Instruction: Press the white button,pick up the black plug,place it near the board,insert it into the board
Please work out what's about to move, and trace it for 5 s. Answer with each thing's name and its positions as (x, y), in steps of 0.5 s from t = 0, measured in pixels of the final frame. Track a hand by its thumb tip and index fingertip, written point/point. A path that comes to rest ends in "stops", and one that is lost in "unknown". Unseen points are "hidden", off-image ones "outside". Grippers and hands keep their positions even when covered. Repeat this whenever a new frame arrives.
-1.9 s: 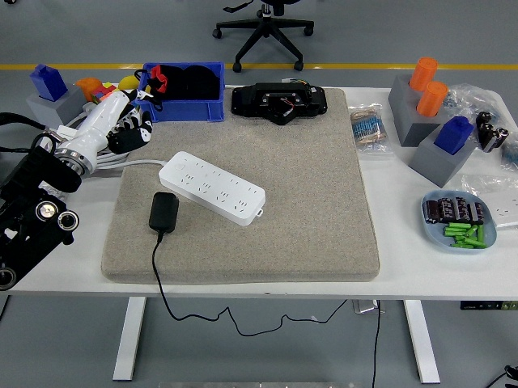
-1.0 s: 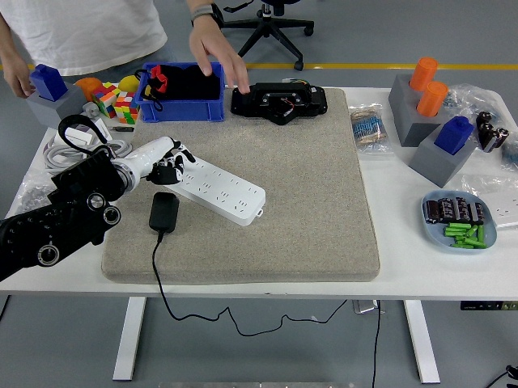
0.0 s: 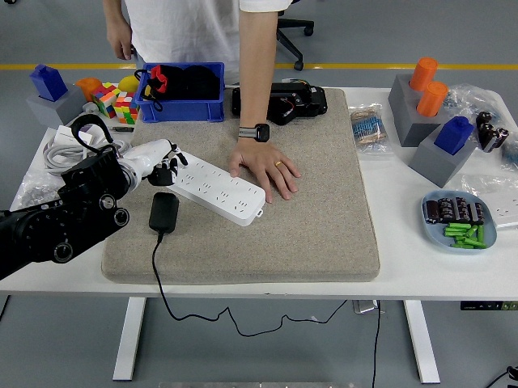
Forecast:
white and black robot hand: (174, 159)/(186, 164) (172, 163)/(184, 169) (174, 160)/(186, 165) (169, 161)/(181, 167) (172, 152)/(184, 157) (172, 135)/(185, 135) (175, 167)/(167, 142) (189, 201)/(158, 162) (200, 213)/(164, 172) (194, 223)/(168, 175) (181, 227)/(166, 180)
human hand on the left: (129, 57)/(122, 59) (142, 59)/(134, 61) (142, 56)/(135, 59) (143, 56)/(136, 58) (144, 58)/(137, 60) (146, 60)/(139, 64) (133, 74)/(113, 78) (124, 84)/(94, 85) stops
human hand on the right: (233, 175)/(270, 202) (233, 175)/(270, 202) (233, 175)/(270, 202) (233, 175)/(270, 202) (233, 175)/(270, 202) (226, 173)/(271, 198) (218, 168)/(268, 192) (219, 168)/(267, 192) (222, 169)/(268, 193) stops

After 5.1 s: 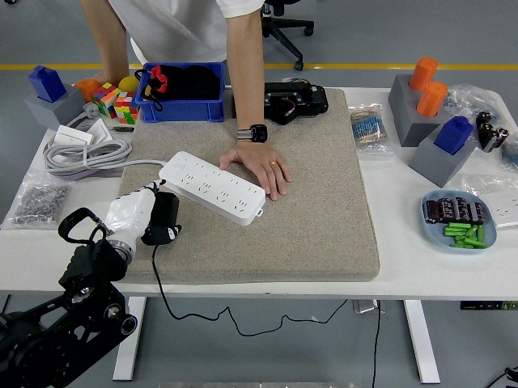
black plug: (163, 213) (166, 213) (164, 213) (163, 207) (162, 188) (167, 183) (182, 179) (187, 179) (185, 181) (180, 182) (177, 183)
white and black robot hand: (180, 227)/(165, 181) (183, 225)/(166, 192) (181, 224)/(163, 194) (179, 216)/(160, 189) (180, 190)/(162, 168) (185, 183)/(167, 161) (199, 181)/(185, 157) (204, 182)/(192, 157) (201, 185)/(190, 159) (195, 186)/(186, 161) (193, 188)/(184, 162)
human hand on the left: (124, 86)/(93, 84) (124, 86)/(93, 84) (124, 86)/(93, 84) (124, 86)/(93, 84) (124, 86)/(93, 84) (124, 86)/(93, 84) (133, 65)/(114, 67) (157, 116)/(139, 125) (166, 150)/(153, 164) stops

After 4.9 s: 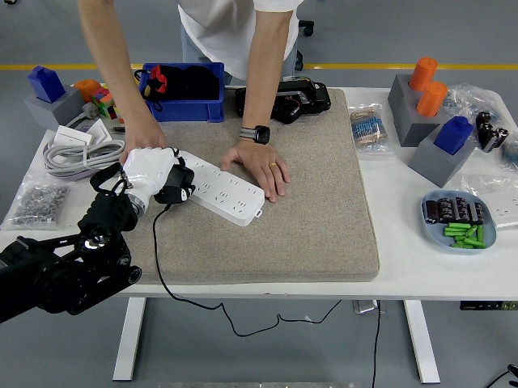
black plug: (177, 183) (177, 183) (177, 183) (177, 183) (177, 183) (177, 183) (178, 182) (180, 180) (183, 176) stops
white and black robot hand: (193, 188)/(184, 162) (193, 188)/(183, 162) (202, 194)/(187, 155) (213, 179)/(191, 130) (210, 176)/(187, 129) (196, 197)/(179, 158) (195, 206)/(175, 168) (196, 205)/(176, 168) (205, 201)/(187, 165) (210, 199)/(192, 164) (207, 188)/(190, 157)
human hand on the left: (168, 150)/(154, 166) (168, 150)/(154, 166) (167, 148)/(154, 163) (165, 134)/(152, 154) (164, 127)/(153, 148) (165, 134)/(159, 153) (166, 135)/(163, 159) (168, 135)/(166, 160) (167, 135)/(164, 158) (166, 134)/(163, 157) (163, 129)/(158, 150)

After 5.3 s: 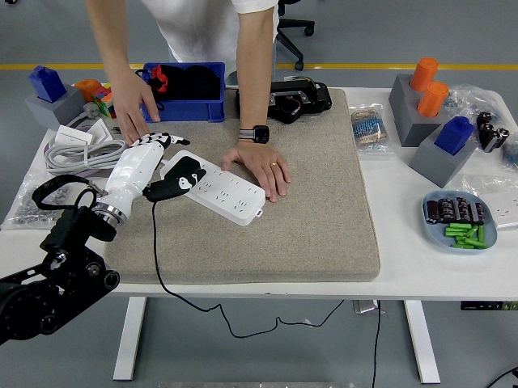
white and black robot hand: (205, 171)/(189, 143) (172, 144)/(151, 117) (146, 133)/(123, 111) (128, 126)/(103, 106) (123, 124)/(98, 104) (125, 129)/(100, 109) (126, 131)/(101, 111) (129, 129)/(104, 109) (126, 127)/(102, 107) (128, 130)/(104, 110) (130, 130)/(107, 111)
human hand on the right: (224, 171)/(268, 196) (237, 151)/(270, 169) (123, 83)/(131, 95) (36, 36)/(26, 44) outside outside outside outside outside outside outside

